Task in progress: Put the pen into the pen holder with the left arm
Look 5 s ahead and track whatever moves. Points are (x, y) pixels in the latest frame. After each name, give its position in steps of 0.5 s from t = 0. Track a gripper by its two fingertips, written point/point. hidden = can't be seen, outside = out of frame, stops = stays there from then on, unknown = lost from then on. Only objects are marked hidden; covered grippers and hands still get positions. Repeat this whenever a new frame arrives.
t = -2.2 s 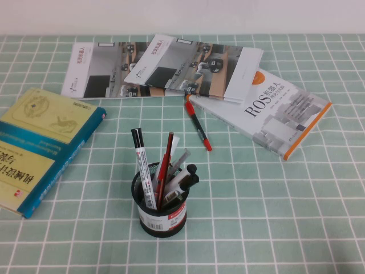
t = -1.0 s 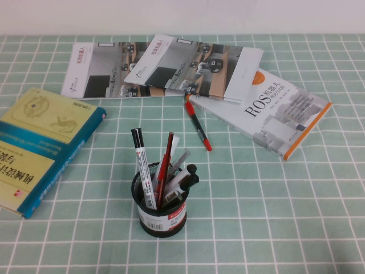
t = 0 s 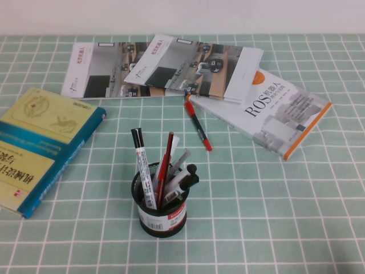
robot's left gripper: outside outside outside (62, 102)/(62, 102) (160, 65)/(160, 65) (205, 94)/(205, 94) (198, 103)/(203, 103) (190, 112)/(207, 112) (187, 119)/(204, 119) (185, 122)/(201, 123) (185, 127)/(201, 128)

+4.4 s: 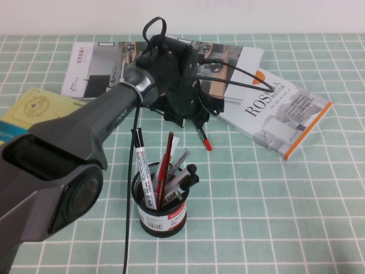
red and black pen: (198, 126) (193, 126) (187, 127) (198, 76) (185, 13) (159, 26) (123, 88) (131, 121) (141, 144) (150, 170) (131, 160)
robot's left gripper: (184, 122)/(201, 122) (184, 127)/(201, 128) (187, 130)/(190, 130) (193, 96)/(195, 97) outside (164, 5)/(168, 6) (114, 84)/(118, 85) (122, 123)/(125, 124) (134, 141)/(137, 143) (150, 174)/(153, 175) (130, 161)/(133, 162)

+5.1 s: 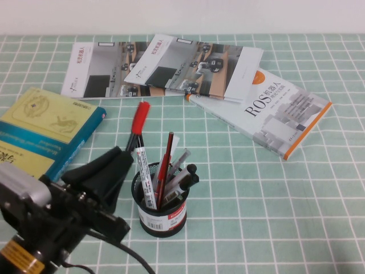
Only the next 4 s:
red and black pen: (126, 156) (143, 134) (153, 116) (132, 116) (111, 116) (75, 108) (92, 131) (103, 127) (107, 134)
robot's left gripper: (123, 155)/(126, 156) (133, 101)/(136, 102) (152, 118)/(155, 119) (155, 144)/(157, 145) (109, 116)/(112, 116) (73, 103)/(76, 104) (91, 126)/(93, 126) (103, 111)/(105, 111) (109, 130)/(111, 131)

